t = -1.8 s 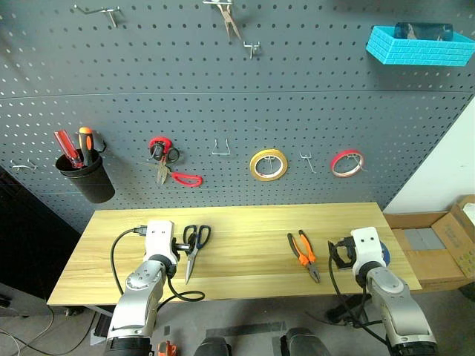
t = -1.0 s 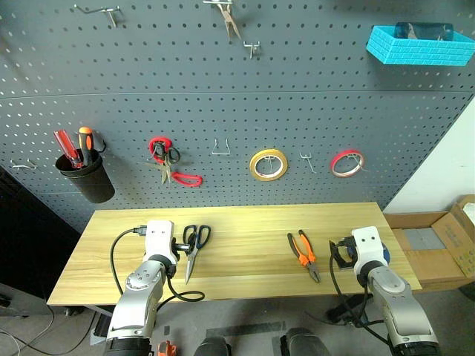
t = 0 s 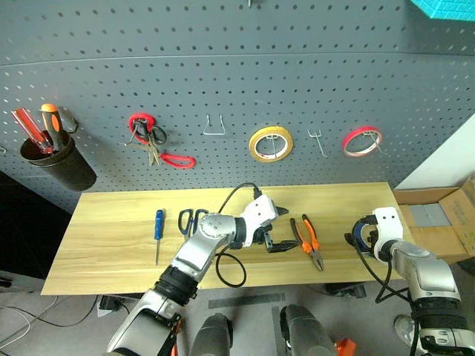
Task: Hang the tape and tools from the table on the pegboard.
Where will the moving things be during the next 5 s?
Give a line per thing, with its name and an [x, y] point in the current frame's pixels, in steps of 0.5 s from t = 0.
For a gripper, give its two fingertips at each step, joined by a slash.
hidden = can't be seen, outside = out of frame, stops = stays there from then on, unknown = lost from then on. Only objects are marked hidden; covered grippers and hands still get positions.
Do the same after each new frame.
blue tape roll: [373, 236] [371, 229] [367, 229] [363, 231] [355, 227] [337, 207] [319, 187] [310, 175] [310, 171] [314, 165] [315, 160]
orange-handled pliers: [308, 242] [306, 234] [305, 233] [306, 233] [305, 234] [304, 240] [303, 247] [303, 251] [303, 251] [307, 245] [306, 241]
blue-handled scissors: [191, 235] [185, 231] [185, 231] [185, 231] [186, 231] hidden hidden hidden [193, 246] [194, 240] [192, 237]
blue screwdriver: [158, 236] [152, 233] [151, 233] [152, 233] [153, 234] [156, 239] [159, 244] [161, 247] [161, 247] [163, 240] [160, 237]
left gripper: [289, 211]/[299, 243] [315, 212]/[323, 246] [309, 209]/[319, 242] [296, 205]/[308, 236] [272, 200]/[289, 226] [265, 192]/[285, 216] [258, 184]/[281, 206] [255, 179]/[281, 200] [256, 195]/[281, 216] [245, 242]/[264, 268] [246, 241]/[266, 267]
right gripper: [345, 236]/[377, 224] [346, 238]/[375, 222] [346, 239]/[367, 226] [345, 239]/[359, 230] [338, 241]/[344, 237] [321, 224]/[327, 218] [304, 207]/[310, 200] [294, 195]/[301, 186] [297, 222]/[318, 200] [291, 225]/[315, 218] [294, 221]/[314, 217]

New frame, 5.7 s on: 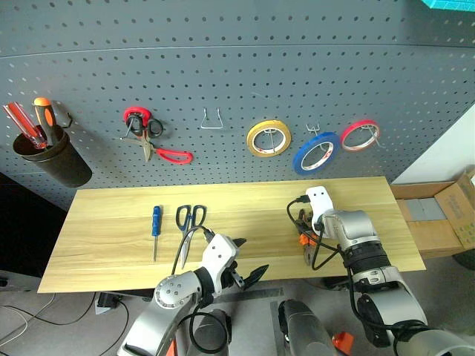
blue tape roll: [316, 154] [319, 153] [323, 156] [320, 163] hidden hidden [318, 163] [317, 163] [317, 162] [316, 161] [320, 153]
orange-handled pliers: [306, 236] [291, 227] [261, 165] [257, 114] [238, 90] [231, 89] [218, 110] [226, 121] [228, 124] [227, 123] [226, 112]
left gripper: [246, 240]/[269, 265] [243, 223]/[267, 247] [226, 200]/[256, 218] [202, 173]/[236, 185] [180, 151]/[217, 156] [180, 151]/[217, 156] [181, 154]/[216, 159] [185, 154]/[222, 159] [182, 178]/[218, 182] [174, 218]/[209, 221] [170, 232]/[204, 234]
right gripper: [299, 217]/[311, 214] [281, 211]/[292, 205] [254, 154]/[266, 148] [246, 102]/[260, 99] [224, 76]/[239, 76] [217, 75]/[232, 75] [205, 103]/[219, 101] [209, 114]/[226, 106] [223, 158]/[245, 134] [241, 217]/[255, 182] [247, 251]/[251, 210]

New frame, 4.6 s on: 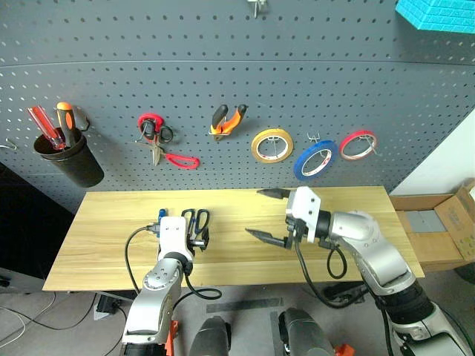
blue tape roll: [315, 160] [321, 152] [322, 149] [321, 149] [326, 153] [326, 162] [324, 167] hidden hidden hidden [322, 162]
orange-handled pliers: [227, 122] [226, 110] [224, 107] [223, 107] [230, 111] [238, 123] [239, 129] [237, 130] [237, 130] [237, 127] [237, 122]
blue-handled scissors: [192, 234] [191, 227] [189, 224] [187, 224] [187, 213] [174, 179] [165, 157] [172, 159] [172, 163] [169, 160] [166, 154]
blue screwdriver: [160, 234] [158, 227] [157, 226] [155, 226] [160, 227] [166, 232] [168, 234] hidden hidden hidden [168, 231]
left gripper: [172, 226]/[207, 229] [171, 232]/[205, 233] [178, 232]/[200, 234] [182, 235]/[189, 236] [182, 223]/[187, 224] [169, 193]/[175, 194] [161, 173]/[170, 175] [169, 176]/[179, 177] [163, 179]/[186, 179] [147, 190]/[184, 190] [130, 221]/[165, 222]
right gripper: [245, 229]/[257, 191] [245, 251]/[250, 209] [239, 248]/[244, 207] [239, 244]/[244, 203] [242, 220]/[255, 183] [244, 186]/[265, 153] [243, 175]/[266, 142] [244, 172]/[267, 140] [244, 171]/[268, 139] [237, 185]/[259, 151] [219, 218]/[236, 180]

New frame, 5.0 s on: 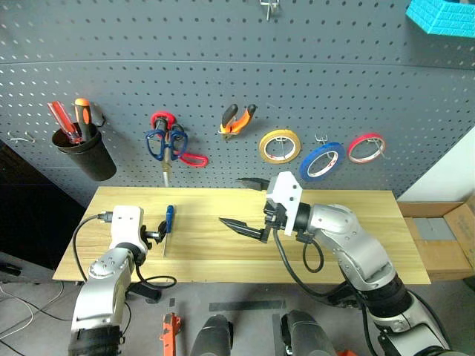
blue tape roll: [322, 162] [324, 153] [326, 146] [331, 146] [330, 158] [327, 163] [324, 161] [323, 161] stops
orange-handled pliers: [237, 122] [231, 111] [227, 101] [230, 98] [240, 114] [241, 120] [237, 121] stops
blue-handled scissors: [166, 154] [152, 145] [144, 140] [143, 137] [162, 146] [169, 150] [162, 150] stops
blue screwdriver: [168, 231] [161, 228] [155, 227] [145, 217] [93, 148] [51, 92] [30, 78] [48, 103] [73, 126] [83, 129] [84, 131]
left gripper: [130, 221]/[165, 222] [138, 219]/[163, 220] [144, 220]/[158, 221] [143, 211]/[150, 212] [98, 145]/[105, 146] [54, 90]/[62, 91] [30, 71]/[39, 74] [43, 93]/[53, 95] [49, 102]/[72, 101] [52, 110]/[94, 111] [114, 151]/[154, 151]
right gripper: [219, 218]/[236, 180] [213, 215]/[230, 177] [218, 211]/[235, 174] [222, 198]/[241, 164] [214, 167]/[238, 133] [205, 148]/[233, 113] [199, 148]/[228, 113] [197, 151]/[226, 117] [199, 151]/[228, 117] [207, 156]/[236, 122] [252, 172]/[285, 152]

